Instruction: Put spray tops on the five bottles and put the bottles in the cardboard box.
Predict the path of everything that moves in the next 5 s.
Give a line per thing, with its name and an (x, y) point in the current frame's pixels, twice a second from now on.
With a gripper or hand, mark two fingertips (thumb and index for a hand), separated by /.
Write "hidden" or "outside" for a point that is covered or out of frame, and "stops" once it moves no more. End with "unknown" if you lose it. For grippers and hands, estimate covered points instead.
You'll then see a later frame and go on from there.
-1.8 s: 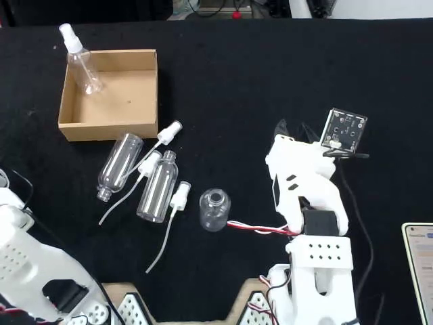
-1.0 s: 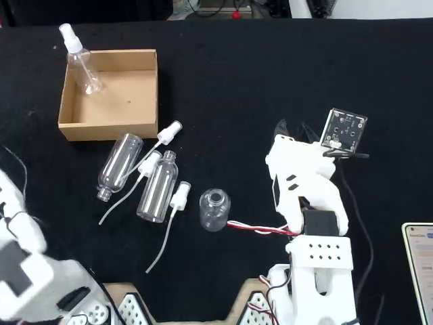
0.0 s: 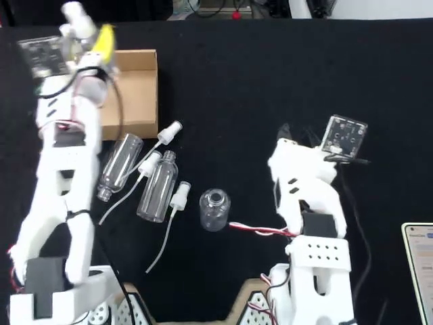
clear bottle with white spray top: (85, 42) (128, 43) (137, 53) stops
left gripper: (108, 24)/(76, 30) (147, 27)/(114, 28) (152, 37)/(123, 39) (154, 41)/(125, 41) (152, 39)/(123, 40) (157, 40)/(121, 40) (162, 42)/(118, 41) (158, 65)/(109, 62) (157, 101)/(105, 97) (165, 133)/(113, 129) (178, 162)/(125, 155)
right gripper: (287, 124)/(308, 127) (298, 121)/(317, 125) stops
human left hand: outside (100, 299)/(87, 282) (100, 280)/(110, 267) (101, 268)/(112, 258) (101, 260)/(112, 253) (94, 282)/(94, 271) (86, 304)/(77, 289) outside outside outside outside

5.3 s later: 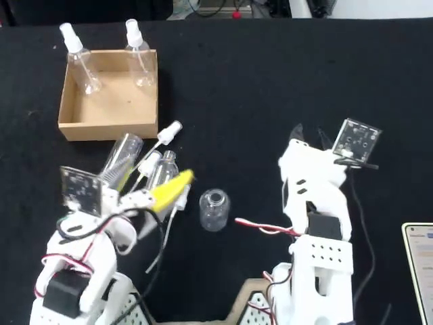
clear plastic bottle: (214, 210) (214, 210) (214, 210) (214, 210) (214, 210) (212, 197) (206, 172) (200, 145) (194, 123) stops
left gripper: (193, 172)/(135, 157) (209, 193)/(157, 167) (233, 218)/(191, 180) (236, 209)/(193, 174) (237, 218)/(196, 182) (223, 204)/(199, 185) (205, 185)/(176, 170) (187, 167)/(147, 151) (176, 151)/(128, 135) (188, 142)/(144, 128) (200, 134)/(159, 121)
right gripper: (301, 124)/(319, 129) (312, 126)/(331, 132) (315, 126)/(334, 133) stops

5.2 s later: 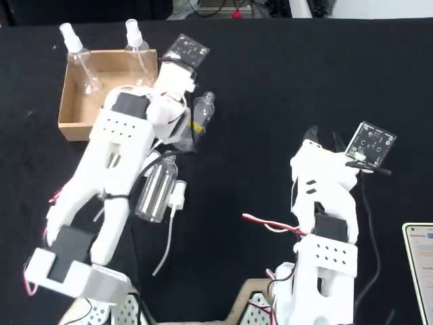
clear plastic bottle: (194, 123) (194, 123) (194, 123) (195, 124) (198, 126) (201, 130) (206, 136) (141, 150) (58, 167) (41, 203) (36, 223)
left gripper: (204, 131)/(166, 118) (213, 134)/(173, 120) (214, 138)/(176, 122) (214, 142)/(178, 126) (212, 148)/(181, 130) (210, 151)/(183, 134) (209, 154)/(185, 138) (148, 170)/(122, 161) (72, 189)/(42, 190) (64, 210)/(27, 215) (68, 210)/(21, 219)

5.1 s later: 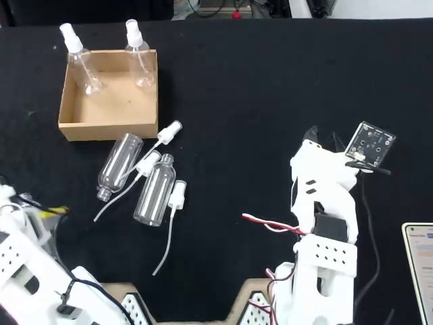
clear plastic bottle: (35, 227) (29, 225) (30, 227) (32, 230) (35, 228) (36, 227) (34, 225) (34, 223) (41, 217) (70, 220) (87, 220)
left gripper: (68, 210)/(20, 220) (50, 194)/(10, 210) (49, 201)/(12, 213) (49, 209)/(14, 217) (56, 205)/(16, 215) (60, 201)/(18, 213) (56, 206)/(17, 214) (54, 210)/(19, 214) (63, 202)/(27, 209) (87, 200)/(55, 204) (101, 198)/(72, 201)
right gripper: (316, 126)/(334, 133) (316, 126)/(334, 133) (316, 126)/(334, 133) (316, 126)/(334, 133) (316, 126)/(334, 133) (316, 126)/(334, 133) (316, 126)/(334, 133) (308, 127)/(326, 134) (270, 135)/(287, 139) (226, 154)/(242, 155) (191, 177)/(207, 173)

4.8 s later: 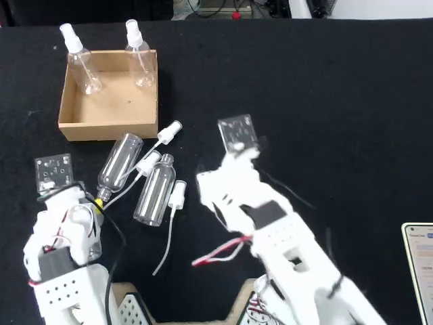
white spray top with tube: (173, 215) (173, 215) (172, 215) (168, 217) (166, 218) (166, 220) (168, 223) (176, 224) (185, 217) (194, 211) (193, 210)
right gripper: (200, 166)/(215, 165) (177, 193)/(194, 187) (173, 200)/(192, 194) (172, 203)/(191, 197) (173, 205)/(191, 200) (171, 207)/(188, 203) (166, 210)/(185, 207) (168, 211)/(185, 205) (173, 207)/(189, 198) (179, 203)/(193, 192) (178, 200)/(193, 191)

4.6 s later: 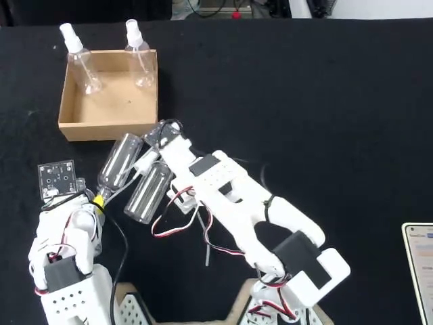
clear plastic bottle: (87, 217) (87, 217) (87, 217) (91, 212) (111, 186) (131, 160) (149, 146) (160, 149) stops
white spray top with tube: (196, 210) (193, 210) (193, 211) (193, 200) (194, 143) (195, 87) (194, 52) (188, 51) (176, 58) (165, 64) (174, 56)
left gripper: (101, 196)/(73, 200) (101, 196)/(73, 200) (101, 196)/(73, 200) (106, 192)/(77, 194) (130, 168)/(98, 168) (154, 145)/(119, 142) (174, 133)/(137, 128) (184, 139)/(148, 131) stops
right gripper: (180, 202)/(194, 190) (178, 200)/(193, 191) (177, 201)/(191, 191) (177, 189)/(192, 180) (181, 129)/(201, 123) (185, 70)/(210, 66) (186, 32)/(214, 30) (179, 31)/(208, 28) (164, 42)/(195, 37) (152, 50)/(180, 42) (161, 39)/(190, 33)

